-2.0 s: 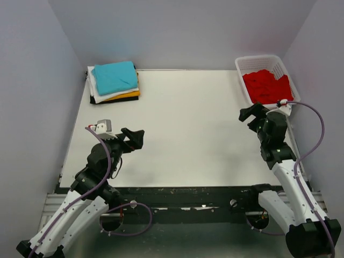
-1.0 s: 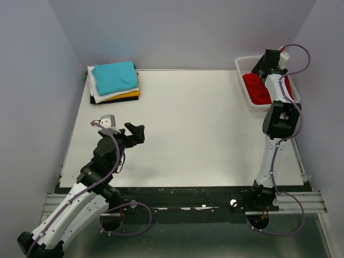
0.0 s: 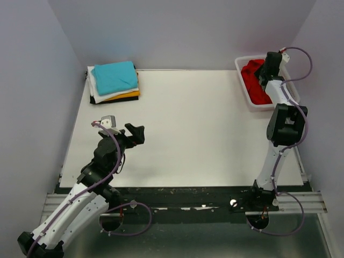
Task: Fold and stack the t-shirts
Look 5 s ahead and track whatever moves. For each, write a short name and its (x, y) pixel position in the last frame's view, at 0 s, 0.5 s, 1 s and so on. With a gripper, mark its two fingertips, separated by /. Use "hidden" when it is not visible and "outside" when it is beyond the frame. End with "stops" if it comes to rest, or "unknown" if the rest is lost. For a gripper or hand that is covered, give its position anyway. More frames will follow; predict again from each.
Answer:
red t-shirt: (261, 82) (227, 51) (177, 84) (179, 108) (167, 126) (164, 130) (164, 130) (164, 130) (163, 130) (167, 126) (153, 122)
robot's left gripper: (124, 130)/(142, 126) (124, 130)/(142, 126) (121, 137)/(137, 131) (127, 136)/(143, 132) (138, 138)/(155, 136) (144, 150)/(155, 146) (150, 147)/(154, 145) (153, 145)/(153, 145) (149, 146)/(149, 146) (139, 133)/(139, 132) (100, 104)/(100, 104)
robot's right gripper: (257, 72)/(257, 72) (231, 32)/(232, 32) (174, 80)/(176, 80) (177, 94)/(179, 93) (150, 109)/(166, 105) (182, 116)/(201, 115) (188, 136)/(205, 138) (185, 144)/(200, 145) (183, 139)/(189, 139) (196, 124)/(196, 125) (228, 74)/(229, 74)

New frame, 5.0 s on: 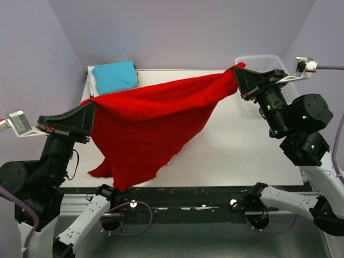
red t-shirt: (152, 122) (175, 114) (175, 47) (185, 101) (190, 128) (190, 128) (190, 128) (191, 131) (193, 138) stops
robot's left gripper: (94, 99)/(94, 99) (122, 46)/(122, 46) (119, 32)/(119, 32) (150, 150)/(150, 150) (144, 157)/(158, 153) (151, 115)/(166, 110) (154, 135)/(168, 130) (166, 152)/(181, 150) (198, 168)/(214, 170) (140, 161)/(156, 154) (140, 160)/(145, 156)
robot's right gripper: (235, 66)/(235, 66) (223, 41)/(223, 41) (243, 20)/(243, 20) (232, 117)/(232, 117) (233, 137)/(252, 146) (206, 138)/(221, 143) (204, 141)/(219, 147) (207, 132)/(222, 140) (211, 124)/(227, 130) (192, 120)/(207, 123) (181, 129)/(195, 132)

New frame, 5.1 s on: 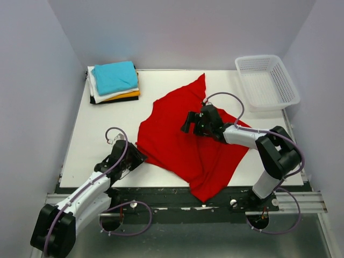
red t-shirt: (193, 138) (192, 138) (190, 140) (188, 141) stops
robot's left gripper: (142, 160)/(146, 157) (145, 161)/(145, 161) (140, 169)/(140, 169) (139, 187)/(154, 178) (148, 146)/(164, 140) (152, 140)/(167, 135) (145, 156)/(160, 150) (148, 146)/(162, 139) (151, 144)/(166, 137) (150, 146)/(165, 139) (149, 147)/(164, 140)
robot's right gripper: (181, 129)/(196, 132) (182, 129)/(197, 132) (183, 126)/(198, 130) (183, 126)/(198, 129) (197, 125)/(213, 130) (209, 131)/(225, 138) (199, 112)/(216, 113) (171, 98)/(185, 90) (171, 96)/(183, 86) (177, 90)/(190, 81) (195, 80)/(210, 75)

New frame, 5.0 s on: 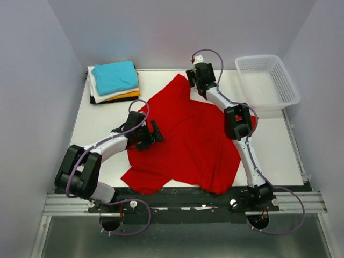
red t-shirt: (187, 140) (187, 140) (187, 140) (187, 140) (187, 139) (187, 139) (186, 138) (186, 136) (188, 132) (191, 131) (191, 131)
robot's left gripper: (149, 147)/(164, 140) (149, 148)/(163, 141) (149, 148)/(163, 141) (149, 148)/(163, 141) (149, 148)/(163, 141) (156, 115)/(172, 110) (150, 124)/(165, 119) (144, 134)/(158, 125) (143, 136)/(156, 126) (143, 120)/(157, 112) (135, 180)/(153, 174)
robot's right gripper: (194, 80)/(209, 76) (188, 80)/(203, 78) (173, 88)/(185, 86) (179, 86)/(192, 87) (183, 86)/(197, 87) (208, 111)/(225, 116) (207, 113)/(223, 118) (199, 98)/(214, 101) (204, 98)/(219, 101) (208, 96)/(224, 99) (222, 115)/(237, 123)

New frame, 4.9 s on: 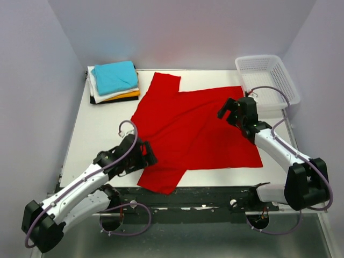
red t-shirt: (191, 131) (191, 131) (191, 131) (191, 131) (191, 131) (190, 131) (190, 132) (189, 133) (187, 127) (187, 121) (188, 119)
robot's left gripper: (140, 166)/(157, 160) (139, 188)/(155, 184) (148, 184)/(159, 181) (156, 181)/(156, 181) (156, 183)/(156, 183) (157, 185)/(157, 185) (161, 192)/(161, 192) (164, 196)/(164, 196) (170, 157)/(170, 157) (164, 129)/(164, 129) (161, 115)/(161, 115)
robot's right gripper: (219, 112)/(235, 119) (226, 116)/(241, 126) (228, 120)/(243, 130) (235, 130)/(249, 143) (245, 153)/(254, 168) (248, 159)/(248, 160) (252, 152)/(252, 152) (250, 155)/(250, 155) (245, 143)/(246, 143) (243, 126)/(243, 126) (243, 124)/(244, 125)

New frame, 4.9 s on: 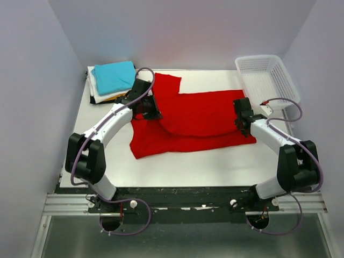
red t-shirt: (188, 119) (188, 118) (188, 118) (188, 118) (188, 118) (188, 118) (188, 118) (183, 121) (182, 121) (187, 128) (192, 144)
robot's left gripper: (161, 117)/(161, 117) (152, 101)/(167, 94) (159, 126)/(173, 119) (168, 105)/(181, 98) (158, 108)/(172, 101) (146, 143)/(160, 135) (145, 146)/(159, 138) (140, 152)/(155, 144) (145, 139)/(160, 131) (157, 146)/(171, 140) (158, 165)/(172, 159)
robot's right gripper: (243, 124)/(243, 125) (234, 114)/(245, 125) (217, 121)/(231, 130) (215, 122)/(229, 130) (194, 121)/(208, 124) (159, 112)/(171, 112) (149, 105)/(161, 106) (167, 106)/(182, 106) (192, 121)/(208, 125) (200, 135)/(216, 141) (206, 152)/(221, 160)

